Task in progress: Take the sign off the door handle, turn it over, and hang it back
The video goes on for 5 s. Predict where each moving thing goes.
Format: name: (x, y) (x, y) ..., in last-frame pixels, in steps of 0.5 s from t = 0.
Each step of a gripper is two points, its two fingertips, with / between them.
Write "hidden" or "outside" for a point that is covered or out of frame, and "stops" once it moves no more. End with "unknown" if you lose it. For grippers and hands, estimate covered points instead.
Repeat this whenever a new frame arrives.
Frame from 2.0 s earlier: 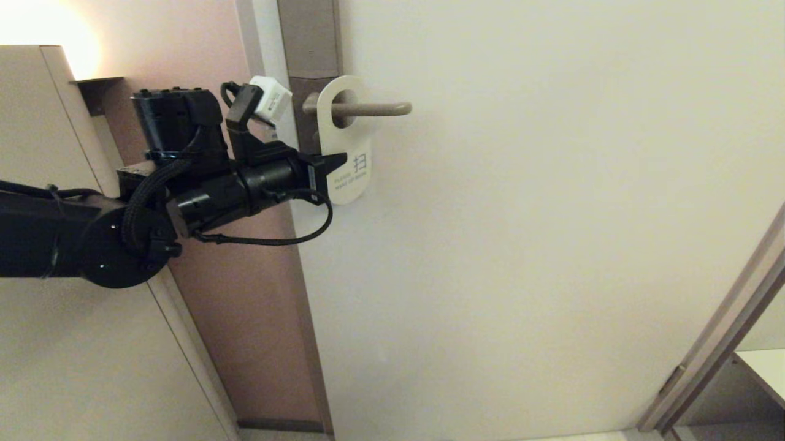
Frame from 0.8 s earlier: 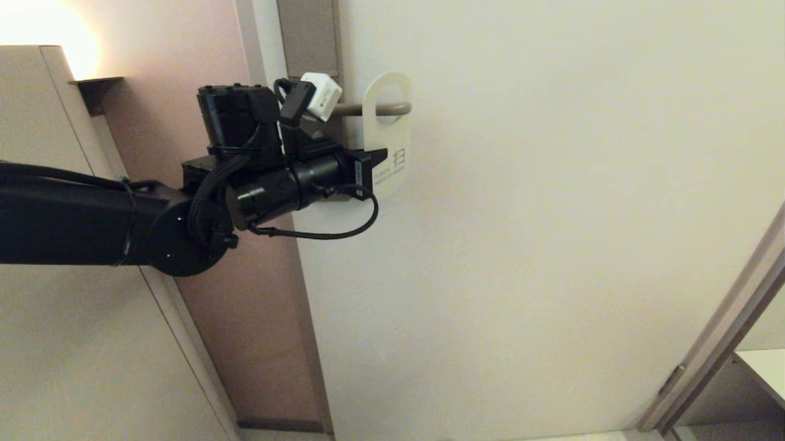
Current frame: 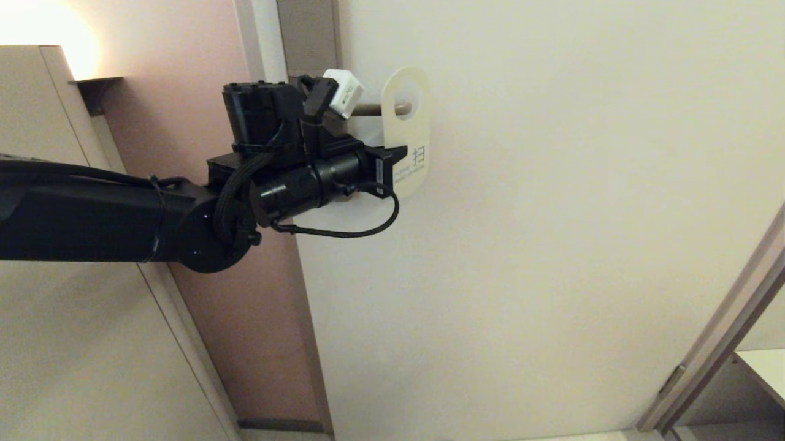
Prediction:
white door hanger sign: (406, 132) (426, 132) (447, 139) (461, 172) (473, 203) (507, 229) (537, 258) (545, 270) (538, 258) (525, 246) (511, 234)
robot's left gripper: (404, 153)/(405, 153) (425, 157)/(426, 158) (440, 159)/(441, 159) (457, 206)/(459, 207) (463, 247)/(464, 249) (494, 259)/(496, 261) (515, 318)/(517, 321) (526, 320)/(528, 322) (517, 300)/(518, 302) (512, 292)/(513, 294) (493, 276)/(494, 278)

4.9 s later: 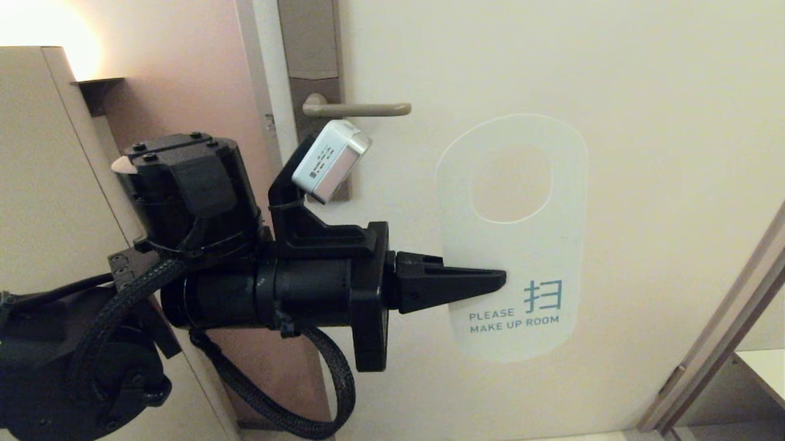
white door hanger sign: (513, 238) (500, 211) (504, 207) (513, 201) (526, 206) (578, 192) (626, 158) (648, 187) (649, 187) (645, 194) (649, 201)
robot's left gripper: (498, 282)/(499, 283) (487, 251)/(488, 253) (492, 247)/(492, 248) (503, 237)/(503, 238) (513, 243)/(514, 244) (558, 232)/(559, 233) (607, 206)/(609, 207) (626, 231)/(628, 232) (629, 229)/(631, 230) (626, 231)/(627, 232) (631, 239)/(632, 240)
robot's right gripper: outside (729, 305)/(730, 304) (682, 276)/(682, 275) (674, 305)/(672, 283) (676, 318)/(672, 273) (653, 282)/(649, 232) (645, 295)/(638, 240) (652, 302)/(642, 242) (658, 304)/(646, 241) (667, 326)/(641, 245) (682, 343)/(650, 252)

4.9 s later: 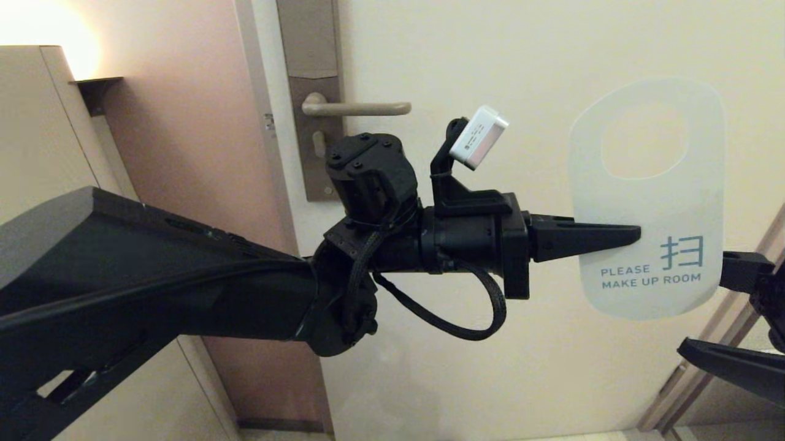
white door hanger sign: (648, 200) (653, 203) (657, 204) (660, 206) (664, 205) (669, 205) (680, 210) (684, 214) (687, 217) (690, 222) (690, 230)
robot's left gripper: (629, 238)/(631, 239) (634, 242)/(635, 243) (634, 244)/(635, 245) (640, 244)/(641, 245) (644, 243)/(645, 245) (643, 245)/(644, 247) (645, 243)/(646, 245) (646, 240)/(647, 241) (633, 233)/(656, 254) (620, 229)/(669, 278) (571, 216)/(615, 268)
robot's right gripper: (680, 338)/(648, 249) (686, 346)/(652, 254) (684, 350)/(651, 258) (682, 356)/(645, 259) (676, 359)/(636, 258) (665, 342)/(636, 267) (652, 304)/(651, 301) (653, 309)/(652, 306) (652, 314)/(651, 311) (654, 318)/(653, 315) (653, 324)/(652, 321)

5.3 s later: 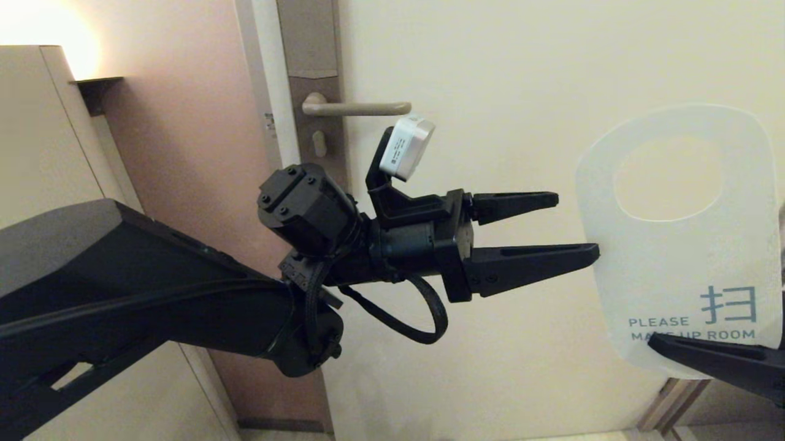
white door hanger sign: (682, 241) (670, 255) (668, 256) (666, 255) (666, 254) (676, 248) (685, 256) (701, 263) (709, 260) (717, 257) (722, 259)
robot's left gripper: (553, 203)/(595, 259) (550, 197)/(588, 250) (556, 214)/(560, 220) (489, 208)/(490, 209) (410, 210)/(410, 211) (298, 257)/(298, 258) (221, 309)/(222, 310) (181, 333)/(182, 334) (103, 420)/(105, 420) outside outside
robot's right gripper: (649, 333)/(648, 330) (643, 342)/(642, 339) (639, 344)/(638, 342) (635, 341)/(635, 339) (642, 328)/(641, 325) (651, 317)/(650, 315) (657, 330)/(657, 328) (671, 332)/(671, 330) (681, 326)/(681, 324) (685, 324)/(685, 322) (688, 326)/(688, 324)

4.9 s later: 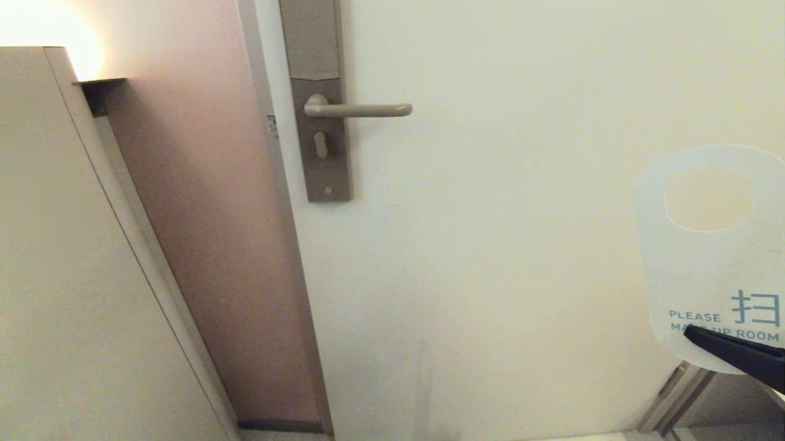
white door hanger sign: (720, 258) (735, 261) (771, 254) (781, 209) (743, 132) (646, 91) (584, 98) (541, 107) (503, 115) (479, 128) (473, 134)
robot's right gripper: (687, 326)/(687, 324) (695, 328)/(695, 326) (725, 322)/(725, 320) (737, 300)/(738, 298) (700, 203)/(701, 202) (603, 165)/(604, 164) (554, 159)/(554, 158) (521, 167)/(522, 166) (490, 168)/(490, 167) (472, 177)/(473, 176) (468, 183)/(469, 182)

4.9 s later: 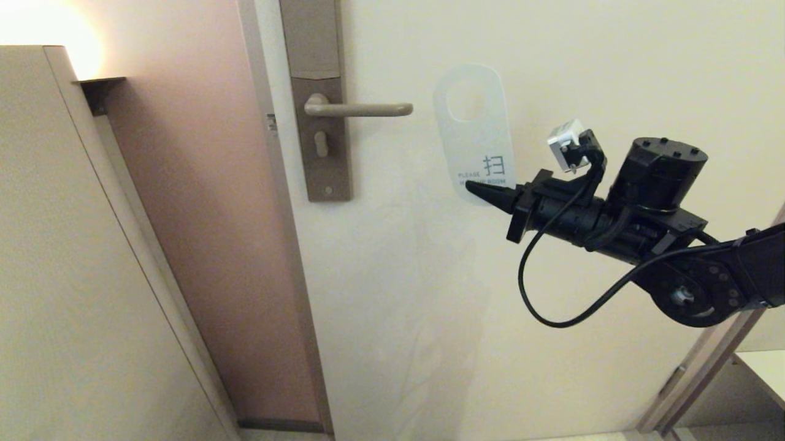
white door hanger sign: (475, 135) (468, 130) (460, 133) (451, 137) (443, 140) (434, 139) (424, 132) (418, 137) (411, 141) (405, 145) (401, 149)
robot's right gripper: (469, 182)/(470, 181) (463, 176)/(464, 175) (453, 178)/(454, 177) (446, 178)/(447, 178) (442, 180)/(443, 179) (432, 180)/(433, 179) (425, 175)/(426, 174) (415, 182)/(416, 181) (408, 190)/(409, 189) (400, 192)/(401, 191) (392, 197)/(393, 196)

